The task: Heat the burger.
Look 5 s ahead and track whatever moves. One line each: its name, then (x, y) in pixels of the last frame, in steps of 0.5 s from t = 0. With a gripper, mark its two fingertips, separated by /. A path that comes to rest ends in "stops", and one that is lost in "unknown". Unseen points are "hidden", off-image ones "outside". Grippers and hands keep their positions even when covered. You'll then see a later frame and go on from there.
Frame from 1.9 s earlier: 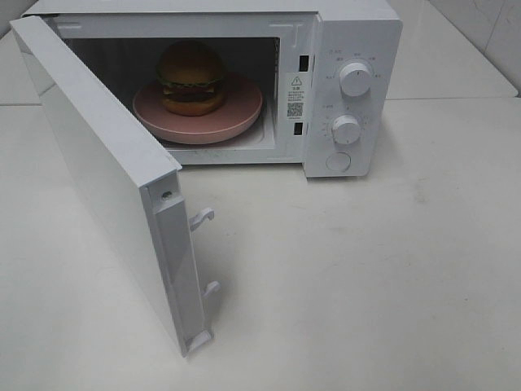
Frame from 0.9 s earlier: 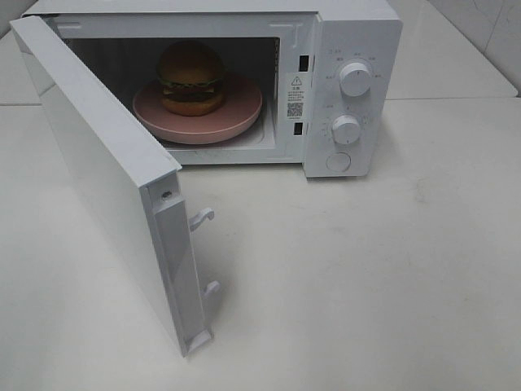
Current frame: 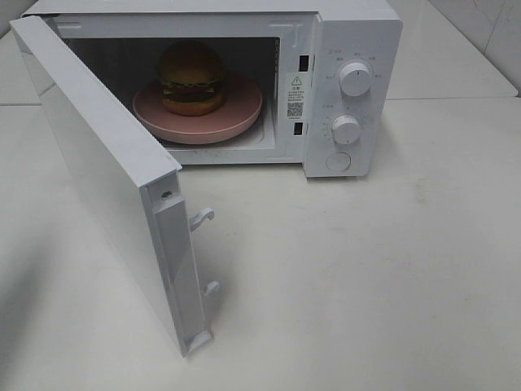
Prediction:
white microwave door: (109, 173) (109, 173) (109, 173) (147, 135) (177, 104) (177, 103) (177, 102) stops
left gripper: outside outside (0, 112)/(2, 116) (34, 98)/(75, 103) (70, 85)/(141, 92) (112, 79)/(182, 85) (155, 73)/(222, 77) (179, 71)/(245, 76) (161, 76)/(227, 80) (129, 121)/(238, 140) (107, 197)/(197, 226)

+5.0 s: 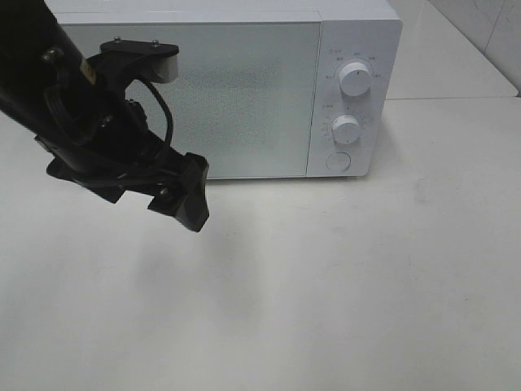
left gripper: (107, 197)/(197, 226) (2, 174)/(94, 189) outside outside outside outside outside outside outside outside outside

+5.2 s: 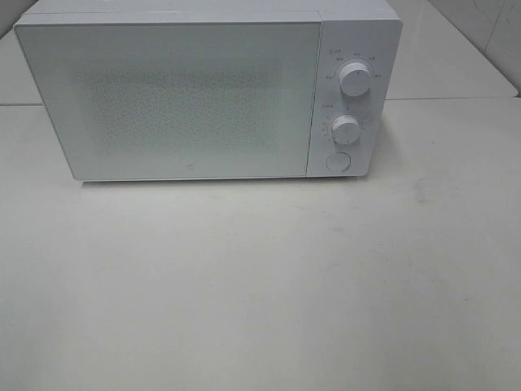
right gripper: outside outside (517, 69)/(519, 72) (478, 78)/(519, 80) (478, 96)/(519, 99) (449, 121)/(518, 124) (402, 156)/(472, 159) (369, 157)/(437, 159) (355, 164)/(420, 165) (337, 149)/(396, 149) (320, 131)/(377, 131)

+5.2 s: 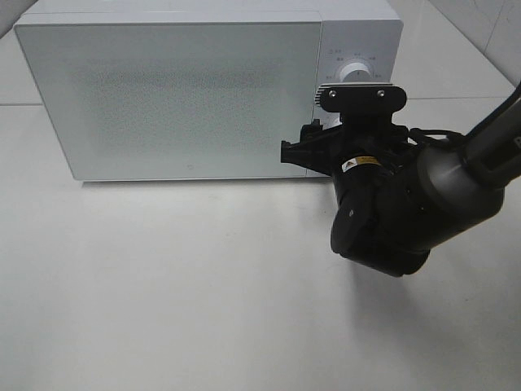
right gripper: (314, 125)/(373, 126) (316, 125)/(374, 126) (316, 125)/(372, 126) (320, 125)/(369, 125) (324, 124)/(365, 127) (328, 124)/(362, 128) (332, 121)/(360, 132) (337, 117)/(357, 137) (340, 115)/(354, 140) (341, 115)/(351, 142) (342, 115)/(349, 143)

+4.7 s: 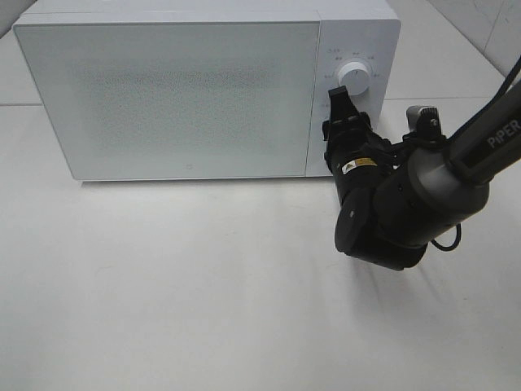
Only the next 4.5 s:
right gripper: (342, 115)/(349, 143) (342, 115)/(349, 143) (345, 115)/(346, 143) (349, 115)/(343, 143) (350, 115)/(342, 143) (329, 100)/(327, 159) (319, 105)/(328, 181) (302, 139)/(333, 203) (302, 200)/(325, 212) (332, 229)/(369, 237)

